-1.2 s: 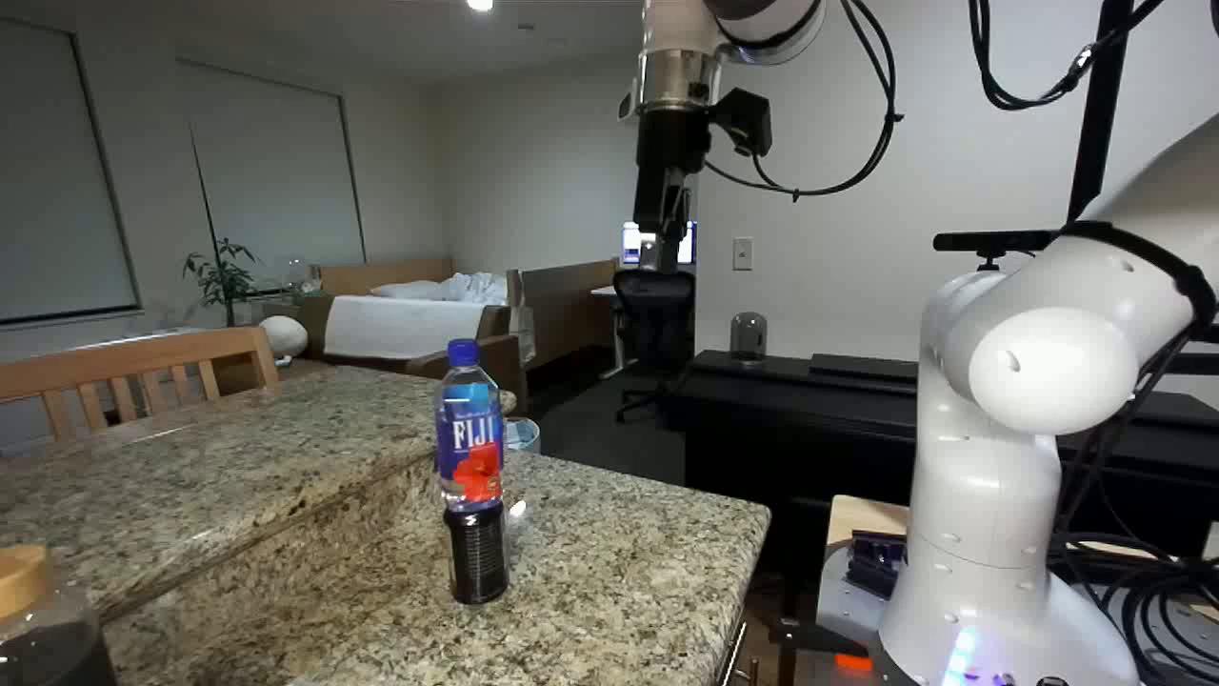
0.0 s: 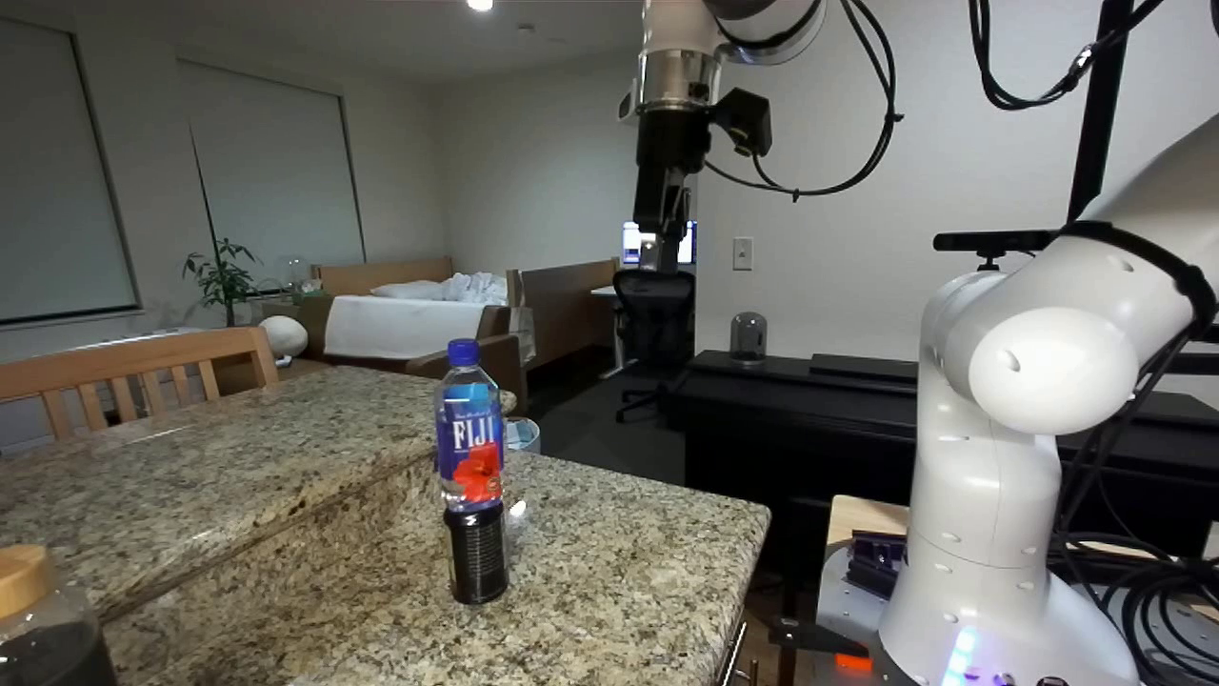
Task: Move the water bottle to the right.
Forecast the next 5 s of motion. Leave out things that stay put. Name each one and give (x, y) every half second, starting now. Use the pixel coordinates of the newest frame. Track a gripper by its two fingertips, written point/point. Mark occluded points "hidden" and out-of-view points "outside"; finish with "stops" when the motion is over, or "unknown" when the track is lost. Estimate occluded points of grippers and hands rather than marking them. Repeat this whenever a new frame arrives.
gripper: (668, 274)/(649, 274) (663, 272)/(644, 272) (615, 258)/(589, 262) (552, 273)/(516, 278) (498, 298)/(456, 304) (479, 327)/(434, 339) (480, 345)/(436, 360) (482, 355)/(438, 372) (466, 366)/(443, 376) stops

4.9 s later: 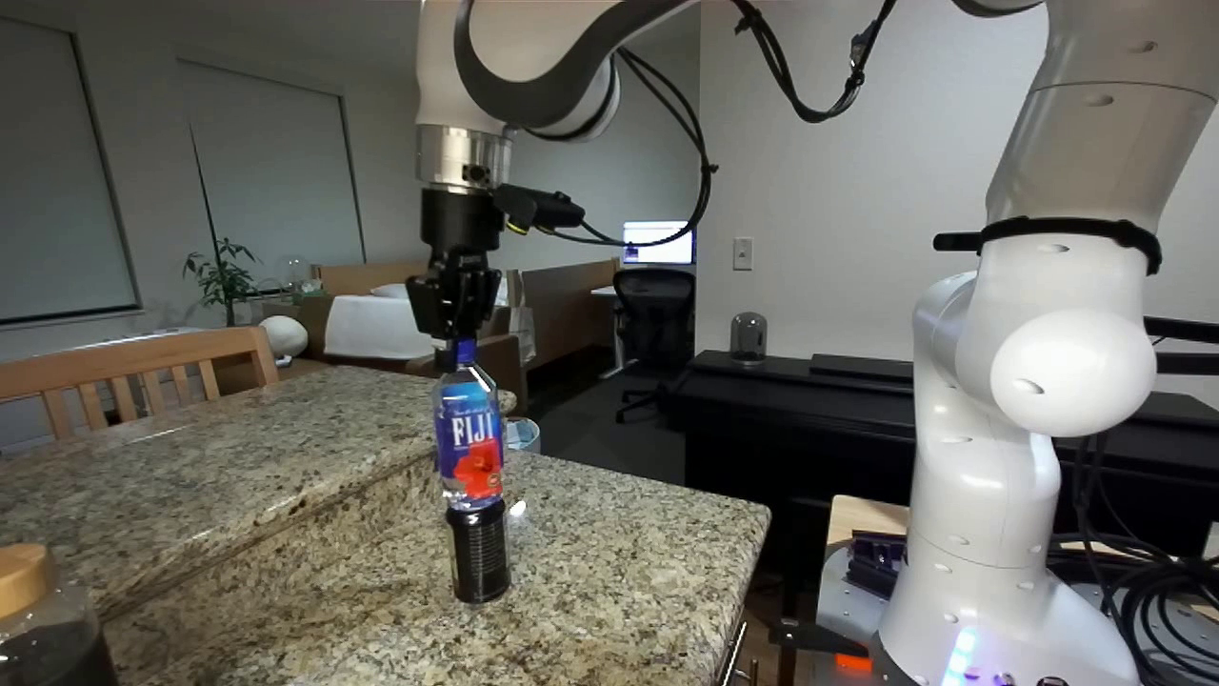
Fiji water bottle with blue cap: (469, 429) (470, 400) (500, 366) (543, 353) (582, 375) (610, 420) (623, 444) (634, 468) (630, 479) stops
gripper: (464, 363)/(447, 371) (467, 337)/(450, 344) (497, 307)/(480, 312) (552, 295)/(534, 298) (589, 322)/(569, 324) (620, 375)/(600, 379) (635, 402)/(615, 405) (642, 413)/(622, 416) (645, 409)/(616, 414) (656, 396)/(603, 403) (669, 389)/(616, 398)

